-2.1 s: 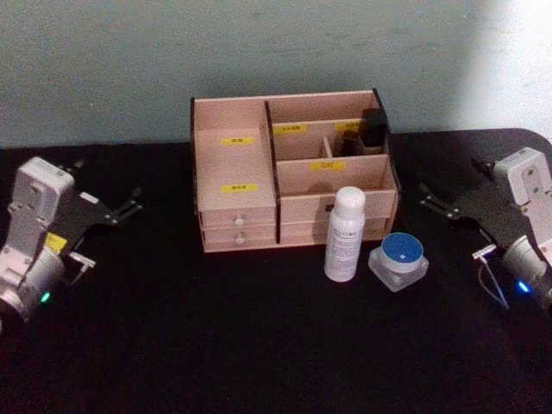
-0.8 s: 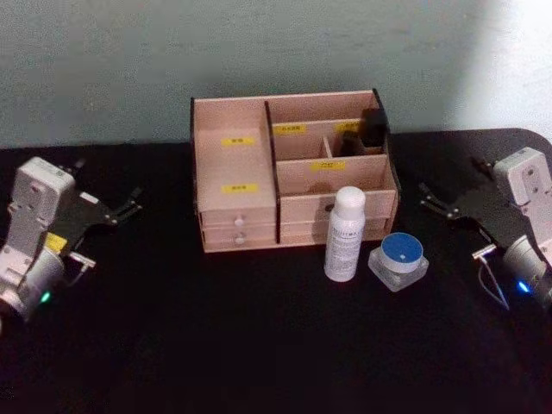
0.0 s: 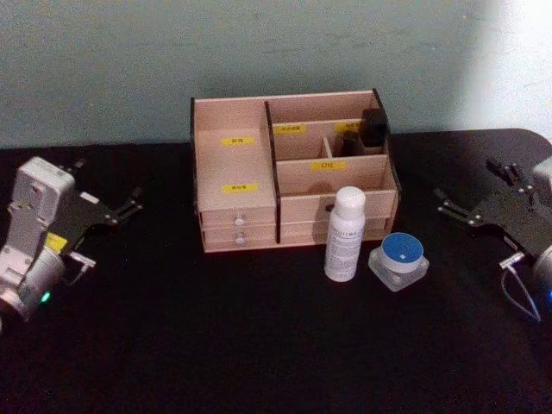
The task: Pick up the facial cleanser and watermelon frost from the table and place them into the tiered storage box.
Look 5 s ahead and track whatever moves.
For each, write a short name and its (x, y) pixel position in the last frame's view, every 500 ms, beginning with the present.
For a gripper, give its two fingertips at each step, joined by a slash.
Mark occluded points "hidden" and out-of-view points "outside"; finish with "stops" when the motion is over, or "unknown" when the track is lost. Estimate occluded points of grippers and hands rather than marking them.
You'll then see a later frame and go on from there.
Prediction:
robot's right gripper: (440, 192)/(490, 161) (411, 213)/(458, 177) (374, 251)/(414, 211) (351, 263)/(388, 223) (342, 249)/(380, 214) (334, 243)/(371, 210) (329, 242)/(366, 211) (326, 243)/(363, 212) (326, 244)/(362, 214) (326, 244)/(363, 214) (331, 238)/(356, 218)

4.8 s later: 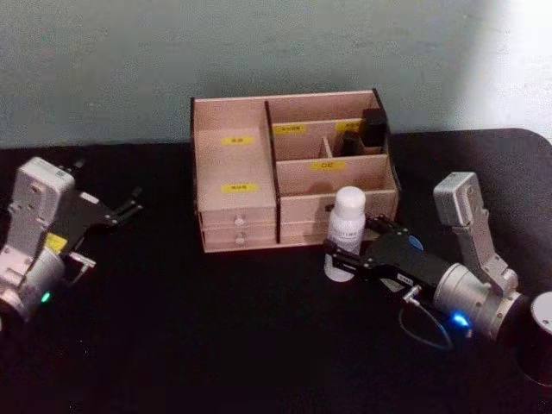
white cleanser bottle: (345, 235) (345, 234) (345, 234) (342, 234) (336, 210) (339, 151) (339, 116) (328, 106) (321, 109) (315, 111) (310, 116)
robot's right gripper: (328, 242)/(360, 215) (332, 237)/(354, 219) (332, 237)/(354, 219) (329, 238)/(351, 218) (323, 214)/(345, 194) (326, 153)/(350, 136) (325, 117)/(350, 103) (315, 107)/(340, 94) (304, 102)/(328, 89) (298, 107)/(322, 94) (297, 116)/(321, 103)

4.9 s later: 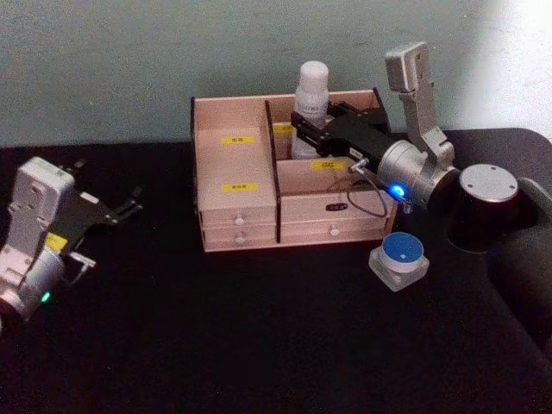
white cleanser bottle: (310, 113) (310, 127) (310, 129) (310, 135) stops
robot's right gripper: (297, 114)/(321, 102) (298, 128)/(321, 115) (298, 130)/(322, 118) (295, 132)/(324, 116) (291, 135)/(330, 113) (302, 116)/(343, 95) (343, 114)/(387, 92) (382, 142)/(424, 115) (410, 178)/(452, 151) (413, 223)/(453, 196) (406, 251)/(444, 222)

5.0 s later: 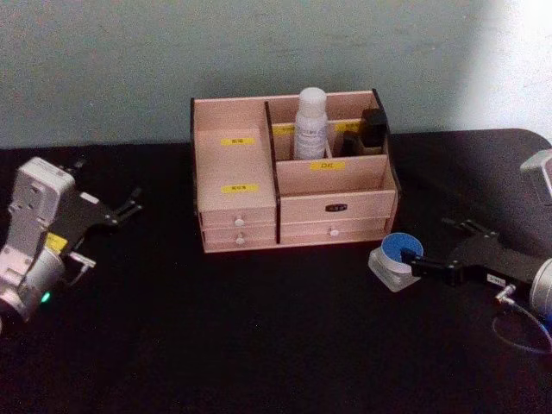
robot's right gripper: (406, 251)/(444, 222) (400, 262)/(437, 234) (395, 263)/(432, 236) (392, 261)/(428, 234) (387, 263)/(423, 236) (385, 264)/(420, 237) (385, 263)/(421, 236) (385, 263)/(421, 236) (388, 260)/(417, 238) stops

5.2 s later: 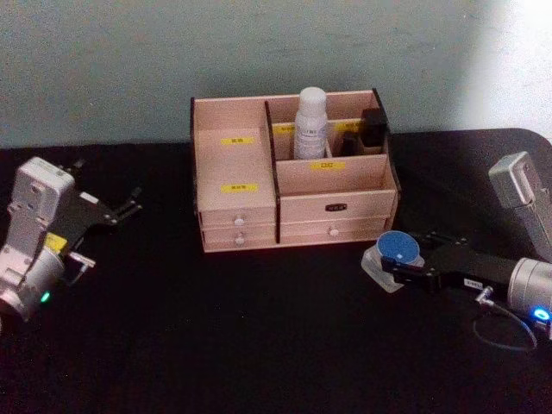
clear jar with blue lid: (392, 260) (364, 232) (336, 204) (307, 178) (282, 162) (259, 158) (246, 158) (244, 160) (243, 162) (242, 164) (241, 166)
robot's right gripper: (387, 259)/(411, 238) (366, 234)/(388, 209) (333, 205)/(355, 179) (302, 177)/(325, 152) (277, 161)/(300, 136) (250, 157)/(273, 132) (237, 155)/(260, 132) (234, 159)/(257, 137) (233, 159)/(256, 137) (233, 160)/(256, 138) (230, 164)/(261, 135)

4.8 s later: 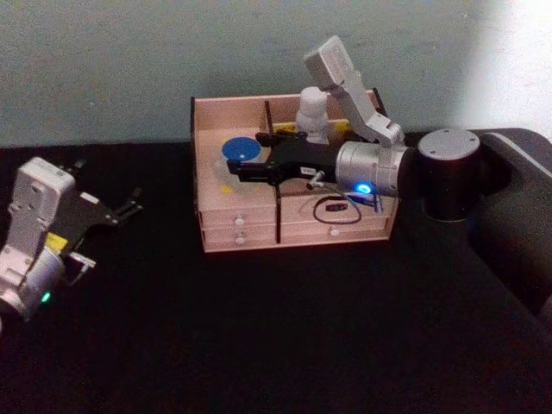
robot's right gripper: (232, 162)/(258, 137) (230, 165)/(261, 135) (249, 147)/(282, 115) (343, 151)/(378, 117) (434, 124)/(485, 105) (448, 160)/(502, 143) (443, 169)/(497, 152) stops

